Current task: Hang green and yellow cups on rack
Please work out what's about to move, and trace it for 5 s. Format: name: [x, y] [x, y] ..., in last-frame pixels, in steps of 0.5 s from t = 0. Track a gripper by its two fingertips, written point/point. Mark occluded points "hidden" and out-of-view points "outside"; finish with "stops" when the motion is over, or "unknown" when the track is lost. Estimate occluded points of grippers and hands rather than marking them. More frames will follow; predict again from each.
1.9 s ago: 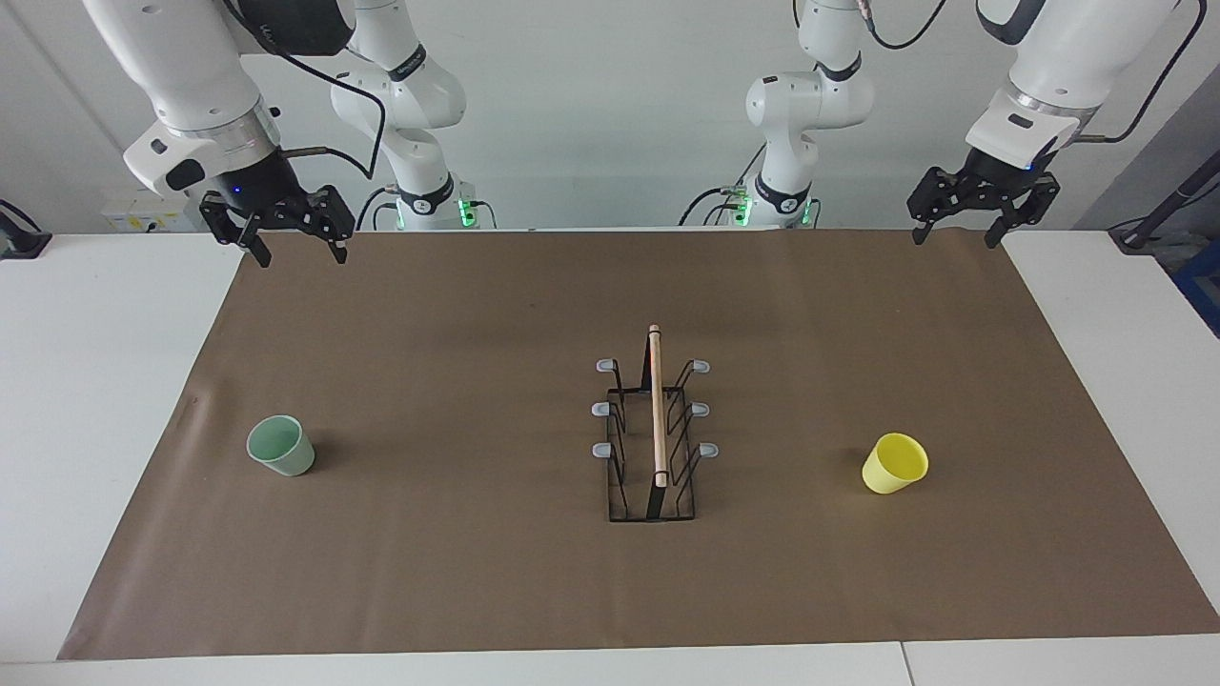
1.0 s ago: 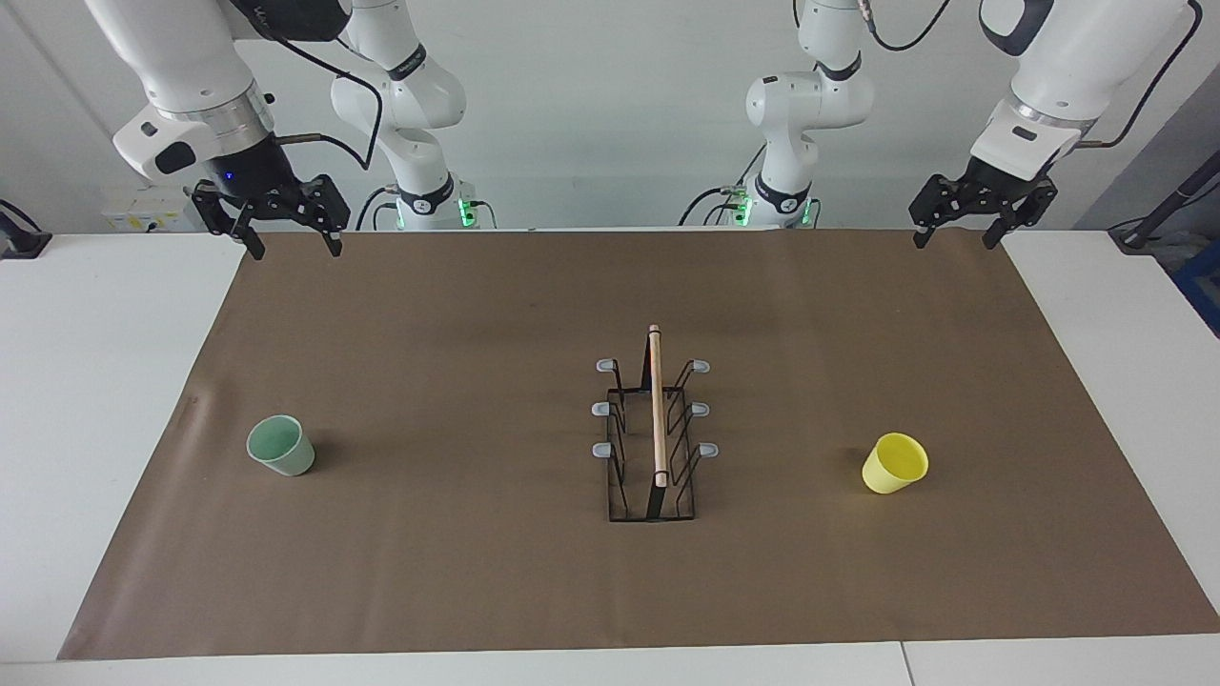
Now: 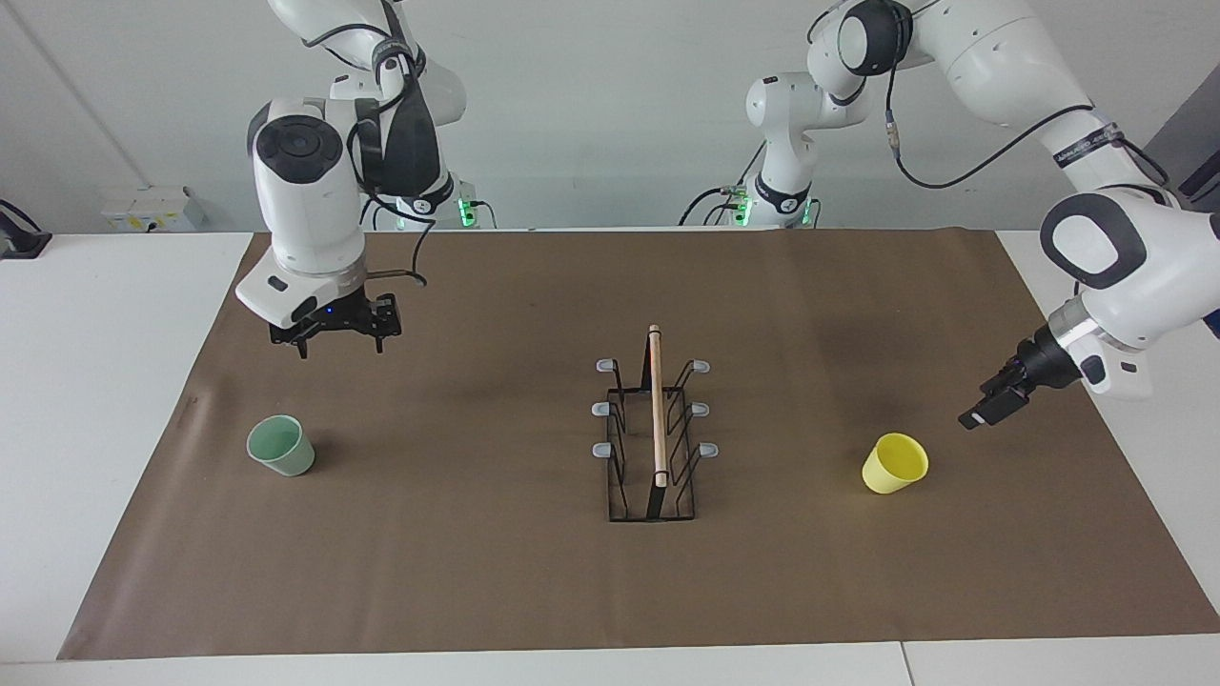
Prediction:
robot's left gripper: [967, 423]/[986, 393] [971, 467]/[932, 424] [966, 451]/[915, 414] [952, 452]/[902, 415] [949, 461]/[896, 427] [941, 469]/[887, 436] [931, 475]/[876, 444] [926, 482]/[873, 452] [922, 485]/[868, 454] [909, 486]/[869, 463] [918, 490]/[880, 466]
robot's right gripper: [306, 352]/[375, 347] [293, 359]/[353, 333] [332, 403]/[368, 366] [372, 442]/[398, 404] [381, 461]/[396, 422] [355, 462]/[362, 422] [329, 455]/[335, 414] [302, 455]/[302, 413] [308, 464]/[303, 423] [290, 473]/[283, 432] [282, 478]/[272, 439]

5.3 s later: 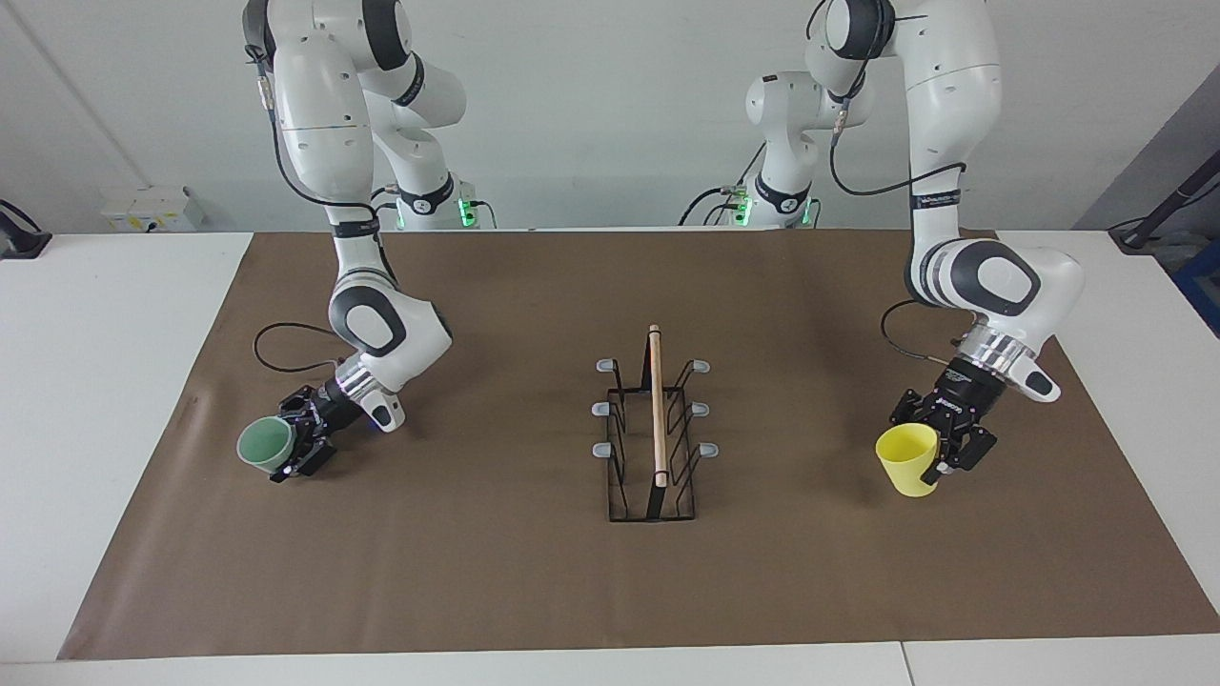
green cup: [271, 444] [268, 443] [268, 436] [279, 423] [333, 406] [392, 382] [442, 352] [463, 326] [460, 306] [462, 291] [528, 312]
yellow cup: [907, 459] [907, 444] [866, 431] [790, 419] [753, 408] [736, 400] [731, 389] [733, 372] [727, 364] [718, 359] [712, 364]
robot's left gripper: [928, 482]/[896, 459] [932, 462]/[905, 447] [888, 447]/[876, 439] [781, 428]/[785, 426] [743, 414]/[759, 415] [731, 407]/[750, 408] [715, 395]/[738, 399] [720, 375]/[750, 385] [714, 367]/[749, 379] [698, 362]/[735, 376] [692, 364]/[730, 378]
robot's right gripper: [273, 479]/[264, 440] [262, 478]/[256, 451] [284, 478]/[282, 451] [276, 458]/[285, 431] [337, 443]/[350, 416] [398, 414]/[419, 387] [446, 382]/[471, 352] [475, 360]/[496, 324] [462, 339]/[479, 298] [484, 322]/[499, 277] [554, 333]/[569, 290]

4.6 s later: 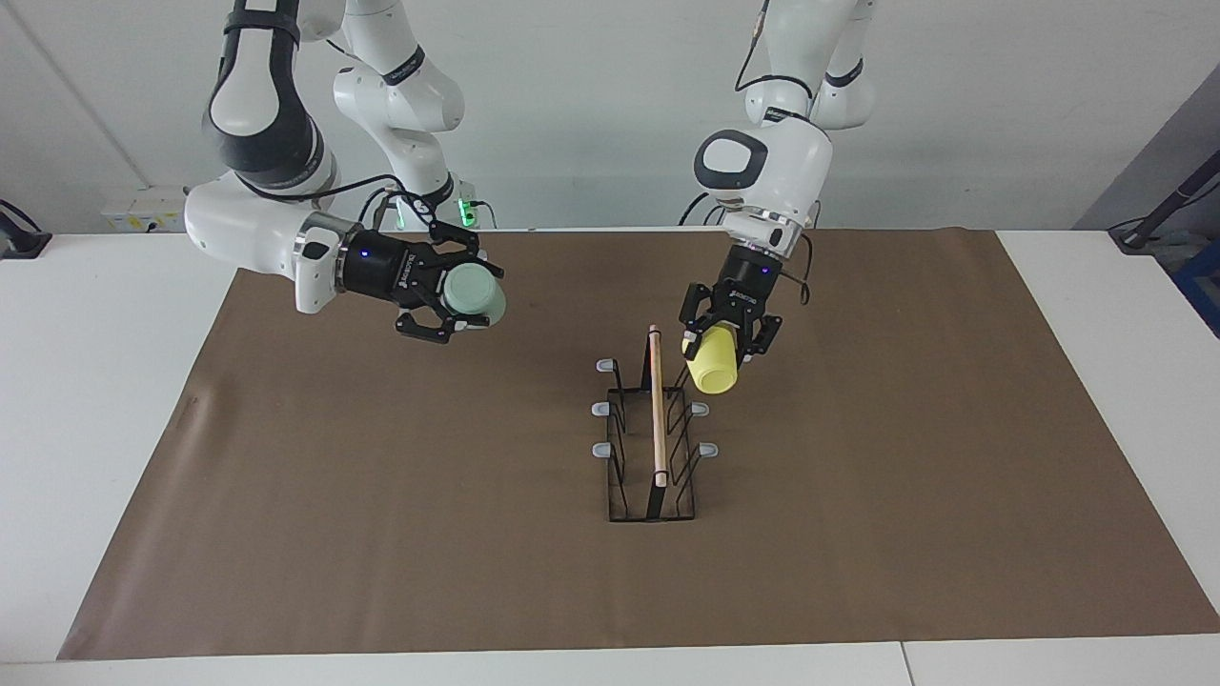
green cup: [473, 293] [549, 319] [600, 348] [608, 365] [613, 371] [612, 378] stops
yellow cup: [713, 358] [712, 366] [722, 378] [745, 391] [753, 394] [762, 388] [778, 384] [780, 376] [772, 360] [762, 357] [745, 360]
robot's left gripper: [693, 362]/[730, 376] [691, 367]/[729, 381] [704, 381]/[739, 394] [740, 396]/[764, 406] [756, 402]/[770, 409] [751, 392]/[775, 394] [767, 396]/[790, 387] [764, 392]/[788, 372] [752, 380]/[778, 356] [754, 375]/[784, 351] [738, 384]/[771, 360]
robot's right gripper: [496, 323]/[509, 278] [591, 335]/[606, 293] [610, 378]/[624, 340] [620, 384]/[634, 347] [626, 395]/[640, 360] [618, 401]/[639, 351] [615, 403]/[637, 352] [606, 409]/[628, 360] [576, 408]/[601, 360] [554, 399]/[577, 353] [478, 401]/[501, 355]

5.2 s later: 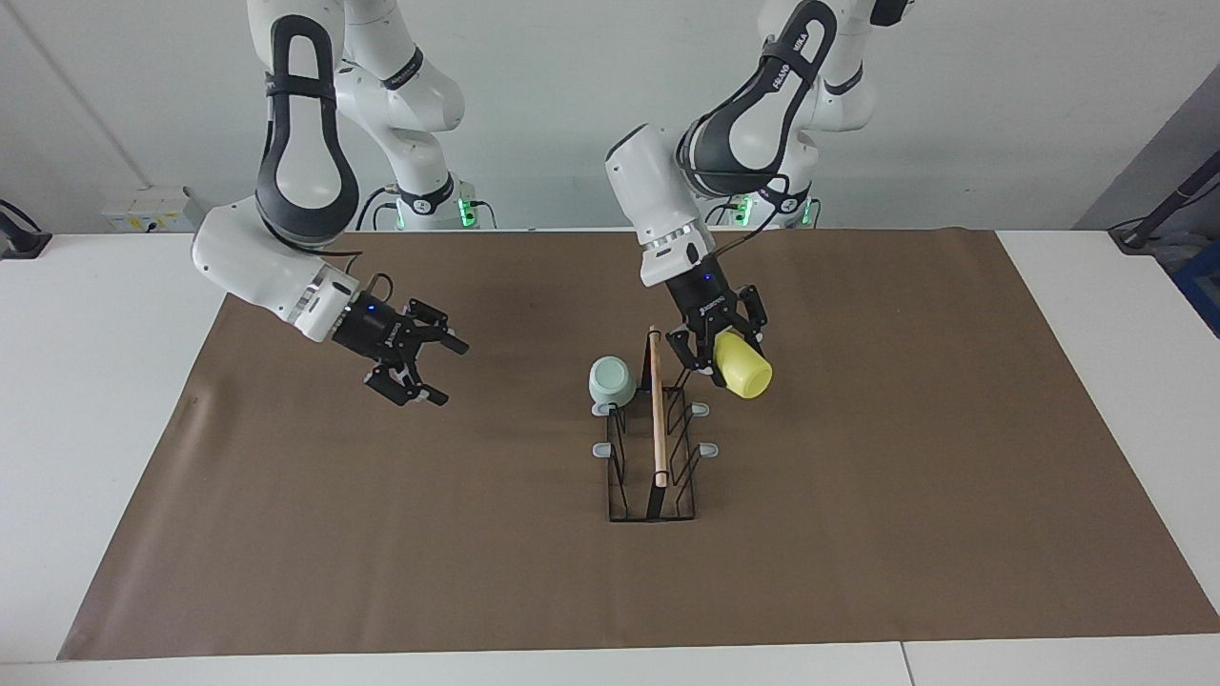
yellow cup: [738, 362] [724, 364] [710, 364] [695, 378] stops
robot's left gripper: [726, 386]/[760, 362] [712, 387]/[745, 365] [701, 382]/[732, 359] [685, 373]/[728, 342] [688, 364]/[732, 332] [731, 357]/[779, 324] [817, 366]/[872, 344] [867, 347]/[931, 343] [912, 277]/[978, 279] [908, 250]/[975, 253] [906, 246]/[972, 250]
robot's right gripper: [449, 400]/[468, 353] [397, 394]/[413, 346] [361, 381]/[374, 332] [338, 369]/[352, 320] [306, 349]/[326, 298] [272, 324]/[306, 273] [284, 300]/[337, 257] [301, 269]/[366, 245] [349, 239]/[415, 233] [330, 202]/[399, 198] [301, 220]/[369, 217]

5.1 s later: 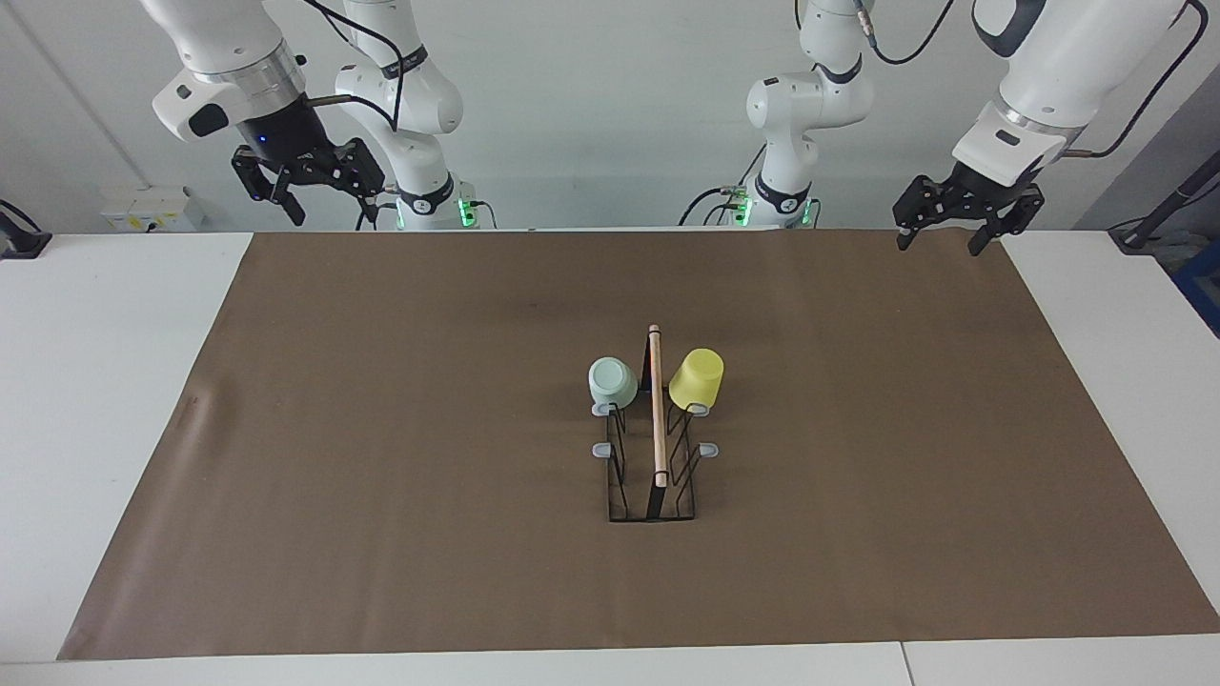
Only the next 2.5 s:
robot's right gripper: [304, 220]/[372, 217] [290, 251]/[358, 250] stops

